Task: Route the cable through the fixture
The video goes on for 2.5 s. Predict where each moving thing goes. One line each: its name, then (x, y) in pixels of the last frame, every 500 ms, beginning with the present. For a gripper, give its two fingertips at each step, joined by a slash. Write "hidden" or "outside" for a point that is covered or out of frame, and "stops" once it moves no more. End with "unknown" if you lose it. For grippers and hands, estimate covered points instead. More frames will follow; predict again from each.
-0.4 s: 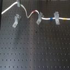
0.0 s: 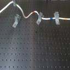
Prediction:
white cable with colored bands: (31, 14) (30, 15) (29, 15) (29, 15) (30, 15) (30, 15)
robot gripper: (15, 6)/(16, 6) (13, 7)/(14, 7) (12, 9)/(14, 8) (13, 11)/(14, 10) (13, 13)/(15, 12) (14, 14)/(15, 13)

